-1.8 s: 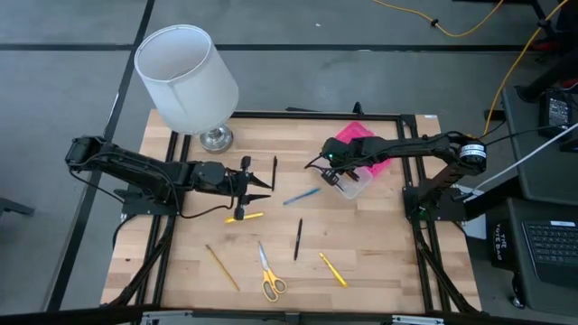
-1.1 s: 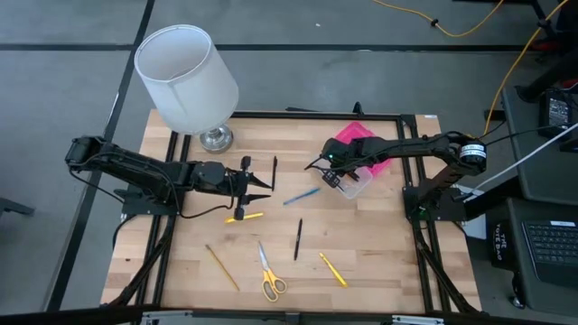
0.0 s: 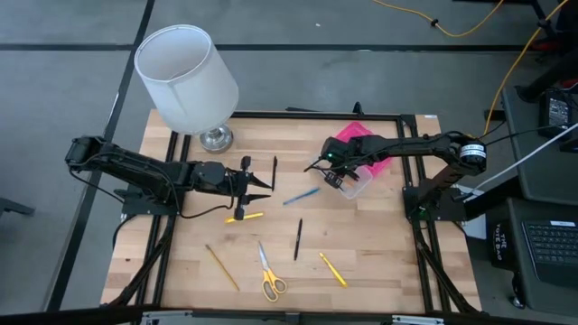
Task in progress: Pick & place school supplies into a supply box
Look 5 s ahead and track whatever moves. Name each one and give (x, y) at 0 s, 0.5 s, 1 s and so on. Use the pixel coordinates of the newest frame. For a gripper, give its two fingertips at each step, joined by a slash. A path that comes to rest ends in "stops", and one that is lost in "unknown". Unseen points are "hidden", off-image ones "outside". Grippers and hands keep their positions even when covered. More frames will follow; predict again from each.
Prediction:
yellow pen: (244, 218) (244, 218) (244, 218) (244, 218) (244, 218) (244, 218) (244, 218) (245, 219) (247, 213) (249, 205) (258, 204)
robot's left gripper: (272, 189)/(271, 195) (272, 190)/(271, 197) (269, 197)/(270, 204) (263, 207)/(264, 213) (251, 211)/(253, 216) (245, 213)/(247, 219) (243, 217)/(244, 222) (244, 219)/(244, 222) (246, 218)/(246, 219) (250, 204)/(250, 204) (262, 204)/(262, 205)
robot's right gripper: (334, 169)/(337, 165) (321, 171)/(321, 170) (312, 181)/(312, 180) (307, 188)/(307, 186) stops

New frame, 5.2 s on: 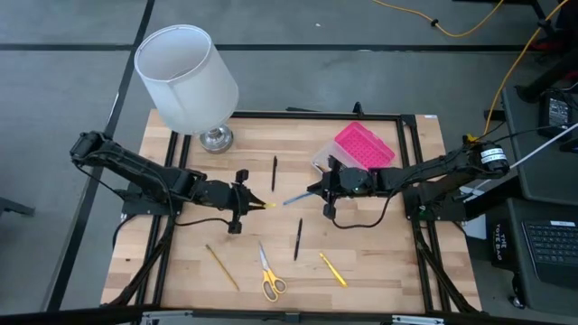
yellow pen: (263, 205) (270, 208) (276, 205) (282, 203) (285, 200) (286, 197) (288, 193) (289, 185) (290, 181) stops
robot's left gripper: (265, 205)/(265, 206) (272, 207)/(272, 208) (285, 205)/(285, 205) (286, 202)/(286, 203) (287, 199)/(287, 200) (289, 195)/(289, 196) (289, 193)/(289, 194) (291, 184)/(291, 185) (291, 181)/(291, 182) (291, 176)/(291, 177) (291, 176)/(291, 177)
robot's right gripper: (307, 191)/(307, 189) (305, 192)/(306, 190) (302, 199)/(302, 197) (300, 208)/(299, 205) (299, 207)/(298, 205) (297, 198)/(297, 196) (297, 199)/(296, 187) (297, 192)/(296, 179) (289, 185)/(289, 172) (287, 183)/(287, 173) (287, 179)/(287, 176)

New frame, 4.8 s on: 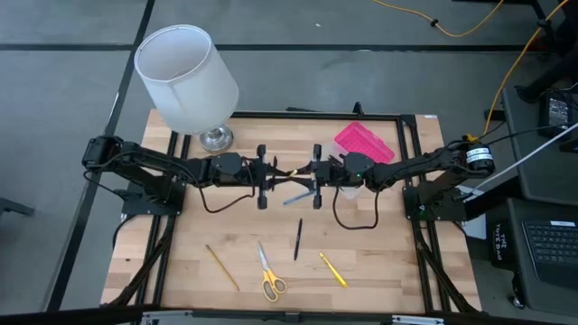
yellow pen: (291, 176) (291, 178) (292, 182) (294, 187) (298, 178) (308, 153) (324, 145) (334, 154) (338, 162) (342, 169) (342, 173)
robot's left gripper: (291, 176)/(291, 177) (291, 178)/(291, 181) (286, 184)/(286, 193) (271, 195)/(270, 202) (265, 189)/(265, 190) (262, 180)/(262, 180) stops
robot's right gripper: (287, 180)/(287, 176) (287, 180)/(287, 177) (288, 186)/(288, 183) (291, 188)/(291, 185) (294, 186)/(294, 183) (301, 149)/(301, 147) (322, 140)/(323, 138) (331, 142)/(332, 141) (338, 150)/(339, 149) (337, 164)/(339, 163) (337, 169)/(338, 167)

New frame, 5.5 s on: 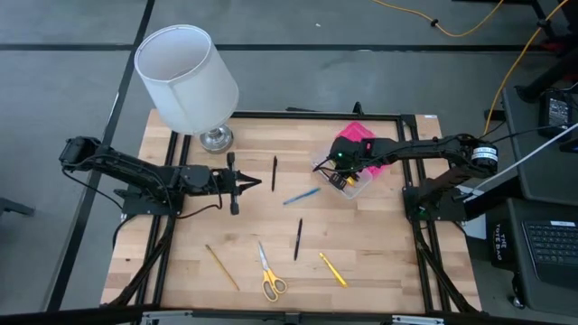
robot's left gripper: (262, 181)/(262, 181) (262, 181)/(262, 182) (262, 181)/(262, 182) (262, 181)/(262, 182) (261, 202)/(261, 202) (263, 192)/(263, 192) stops
robot's right gripper: (336, 170)/(337, 169) (336, 171)/(338, 168) (335, 174)/(338, 170) (323, 186)/(323, 186) (324, 222)/(324, 221) (340, 253)/(340, 253) (340, 268)/(340, 268) (339, 270)/(340, 268) (330, 268)/(336, 261) (325, 267)/(331, 259) (325, 269)/(330, 261)

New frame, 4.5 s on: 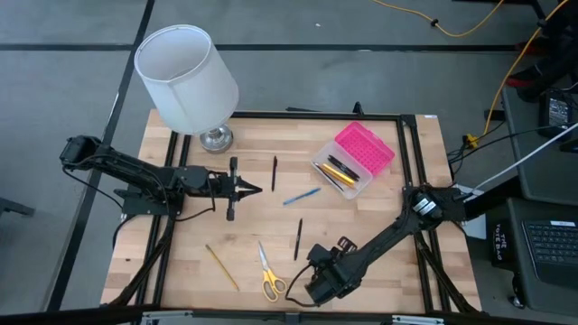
yellow pen: hidden hidden hidden hidden hidden hidden hidden (331, 235) (325, 217) (323, 207) (323, 194)
robot's right gripper: (325, 267)/(331, 259) (325, 269)/(330, 261) (326, 270)/(331, 263) (328, 268)/(329, 266) (328, 268)/(329, 266) (328, 268)/(329, 267) (326, 246)/(326, 245) (326, 224)/(327, 223) (327, 216)/(327, 214) (322, 210)/(322, 209) (321, 195)/(321, 193)

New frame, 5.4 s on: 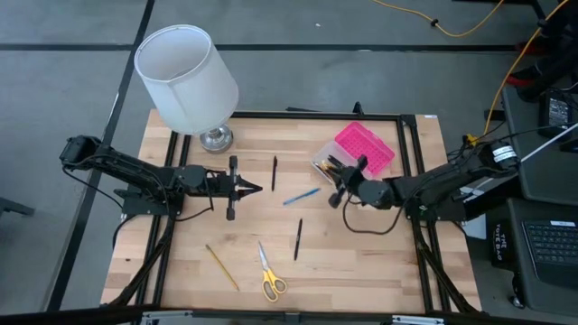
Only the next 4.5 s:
yellow pen: (328, 170) (335, 155) (342, 157) (344, 160) (343, 163) (343, 164) stops
robot's left gripper: (263, 189)/(263, 189) (263, 189)/(263, 189) (263, 189)/(263, 189) (263, 189)/(263, 189) (263, 189)/(263, 189) (263, 189)/(263, 189) (263, 189)/(263, 189) (260, 193)/(260, 193) (248, 203)/(248, 204) (242, 226)/(242, 226)
robot's right gripper: (325, 170)/(326, 168) (331, 154)/(332, 153) (339, 156)/(340, 155) (342, 152)/(343, 151) (337, 158)/(338, 157) (337, 160)/(339, 157) (335, 160)/(338, 156) (314, 156)/(314, 154) (301, 171)/(301, 170) (296, 169)/(296, 168)

